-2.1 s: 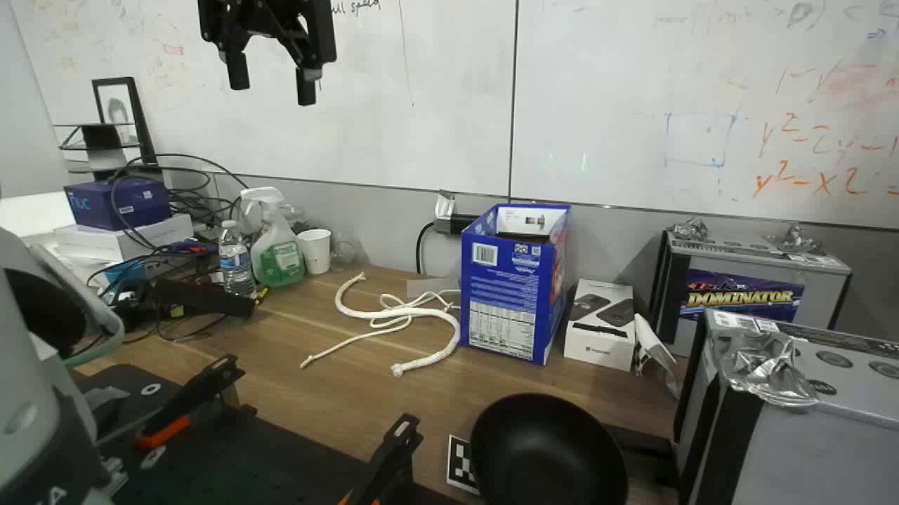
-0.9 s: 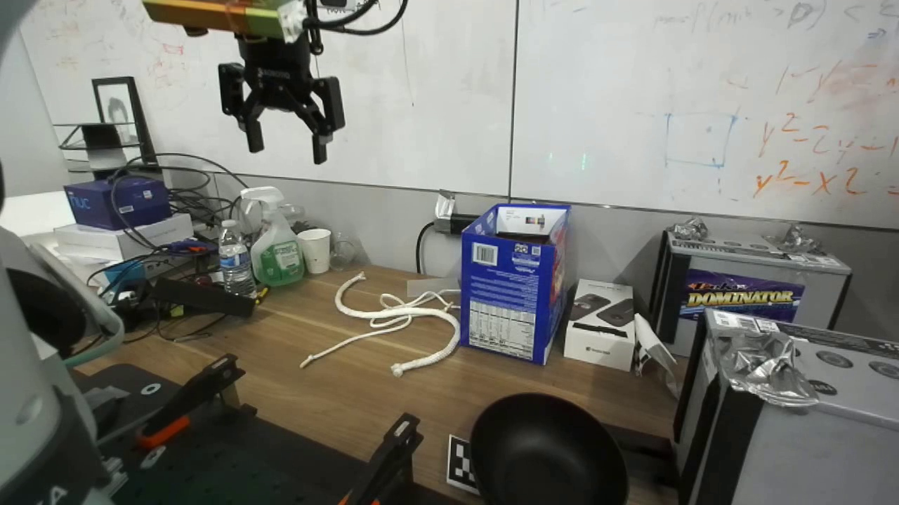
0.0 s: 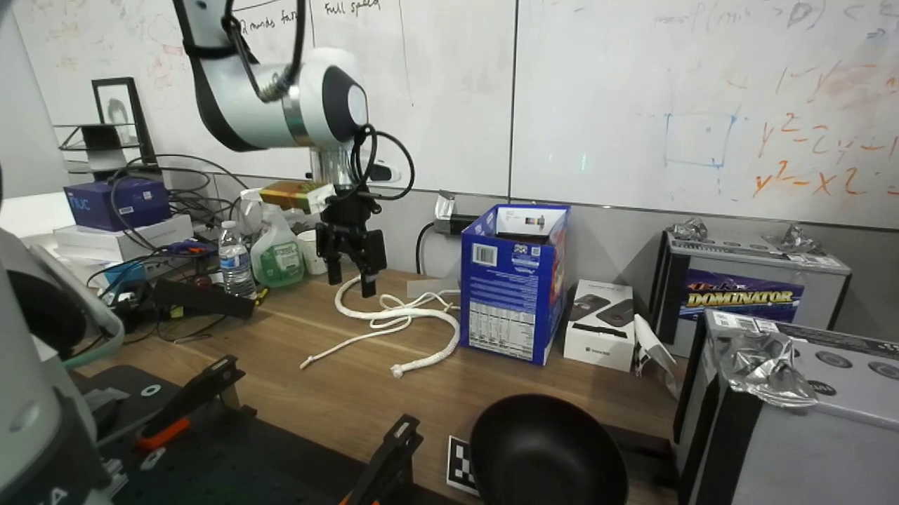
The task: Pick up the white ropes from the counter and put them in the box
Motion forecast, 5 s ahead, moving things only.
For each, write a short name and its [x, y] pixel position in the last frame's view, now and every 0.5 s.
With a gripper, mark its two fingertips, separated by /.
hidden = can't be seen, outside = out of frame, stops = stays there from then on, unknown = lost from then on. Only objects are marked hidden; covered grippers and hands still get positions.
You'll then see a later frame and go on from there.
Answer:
thick white rope: [403, 321] [403, 321] [403, 321] [403, 321] [403, 321] [403, 321] [403, 321] [403, 321] [404, 320] [417, 297] [441, 248]
gripper: [369, 294]/[336, 283] [354, 314]/[341, 299] [365, 317]/[357, 297] [378, 327]/[371, 307] [392, 333]/[386, 313] [396, 331]/[391, 311] [397, 329]/[391, 310] [396, 324]/[393, 316] [398, 322]/[397, 319] [420, 288]/[418, 286] [451, 211]/[449, 210]

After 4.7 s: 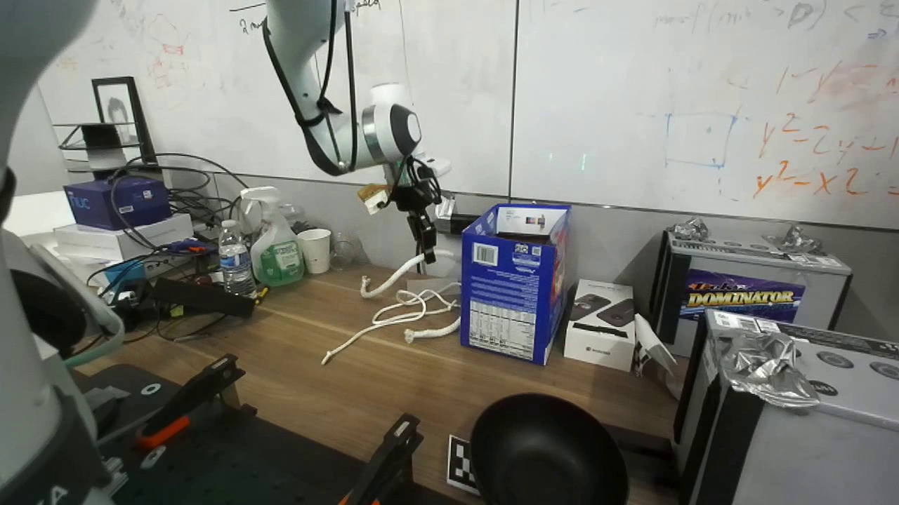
thick white rope: [423, 288] [451, 228] [478, 174] [497, 155] [509, 143] [516, 143] [518, 153] [509, 187] [492, 236] [476, 259] [463, 265]
gripper: [431, 264]/[429, 262] [459, 187]/[457, 186] [482, 135]/[480, 135] [504, 106]/[502, 106] [511, 94]/[508, 95] [523, 91]/[520, 92] [530, 99]/[527, 100] [518, 147]/[515, 148] [504, 203]/[500, 203] [497, 244]/[489, 243] [497, 244]/[474, 242]

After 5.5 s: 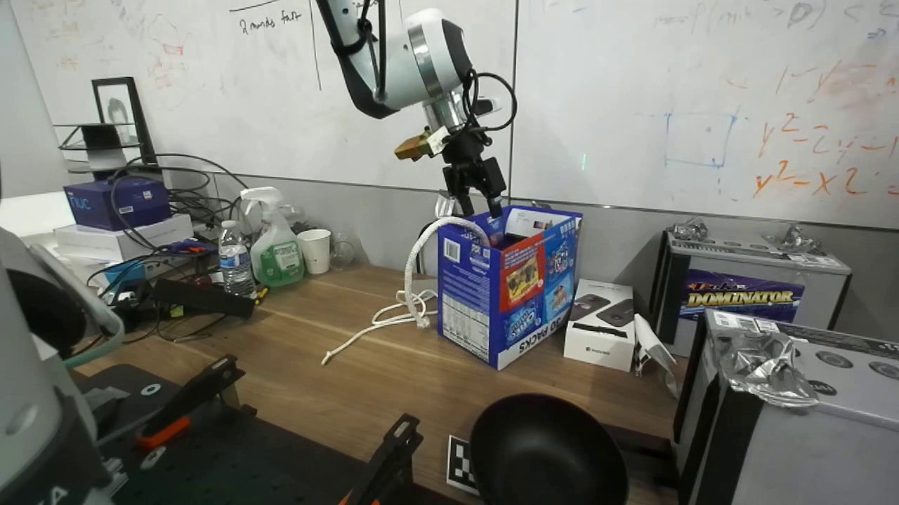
gripper: [498, 217]/[471, 216] [485, 172]/[458, 172] [415, 174]/[390, 170] [365, 209]/[338, 204] [343, 255]/[316, 249] [370, 286]/[343, 279] [400, 298]/[376, 290] [417, 293]/[396, 285] [425, 294]/[404, 286] [423, 298]/[406, 290] [416, 297]/[411, 295]

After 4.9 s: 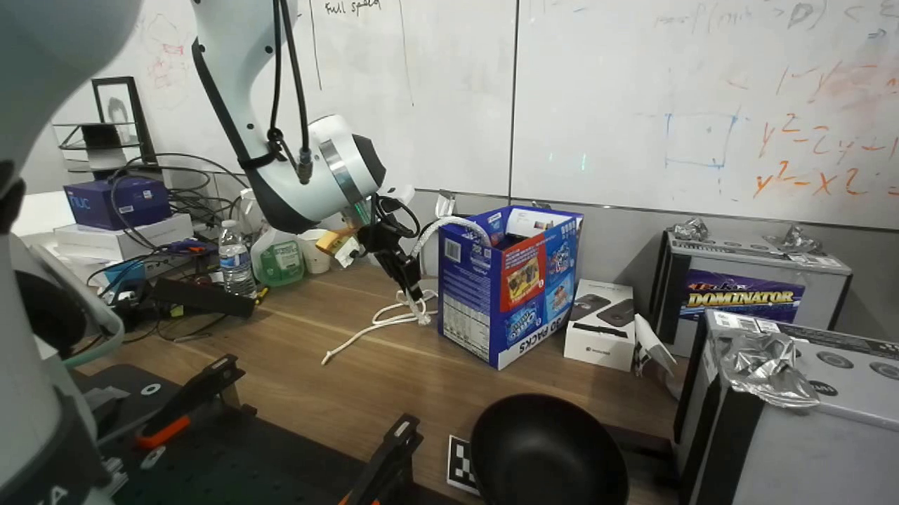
thick white rope: [457, 260] [464, 251] [472, 242] [483, 223] [493, 202] [507, 214] [506, 236] [506, 248] [510, 254] [514, 266] hidden
gripper: [418, 298]/[409, 294] [415, 296]/[412, 294] [437, 262]/[433, 260] [463, 199]/[459, 198] [483, 164]/[479, 165] [509, 181]/[505, 182] [506, 219]/[502, 220] [502, 231]/[497, 232] [519, 235]/[514, 235] [526, 241]/[521, 241] [532, 230]/[512, 231]

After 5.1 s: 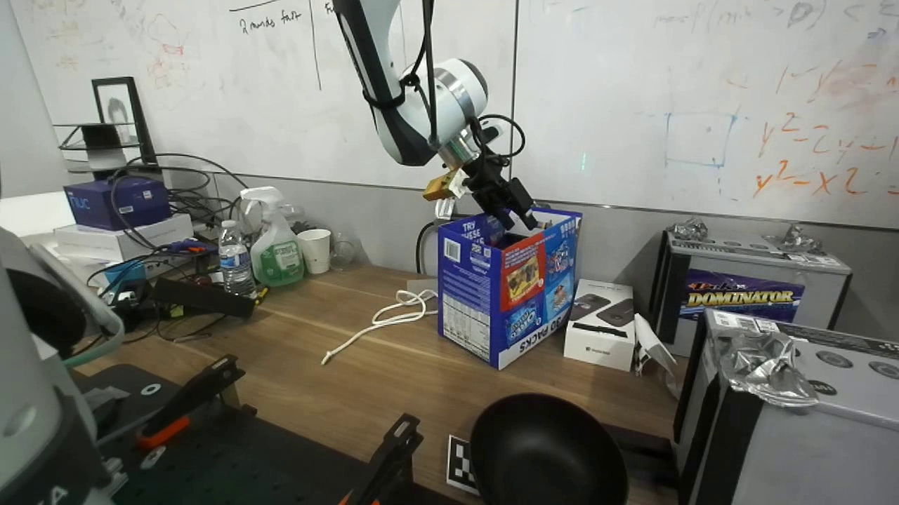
gripper: [533, 227]/[512, 228] [519, 178]/[495, 181] [447, 153]/[423, 151] [386, 201]/[362, 193] [366, 249]/[342, 239] [378, 297]/[355, 286] [402, 314]/[381, 302] [413, 315]/[393, 302] [418, 317]/[399, 303] stops

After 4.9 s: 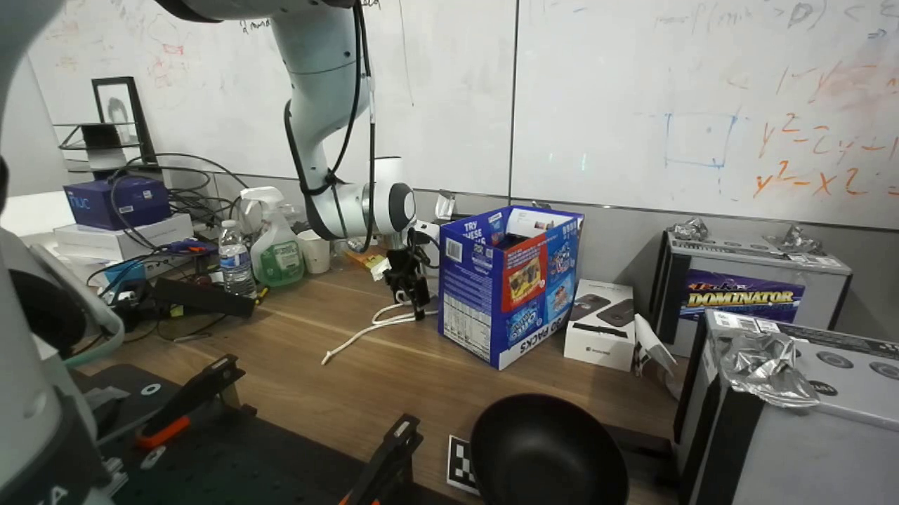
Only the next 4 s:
thin white rope: [402, 311] [402, 311] [402, 311] [401, 311] [398, 309] [399, 309] [411, 288] [430, 249] [462, 189]
gripper: [420, 318]/[400, 305] [422, 317]/[402, 304] [423, 317]/[402, 304] [420, 316]/[404, 306] [415, 312]/[411, 309] [416, 310]/[412, 308] [428, 285]/[424, 284] [447, 234]/[443, 233] [483, 165]/[478, 167]

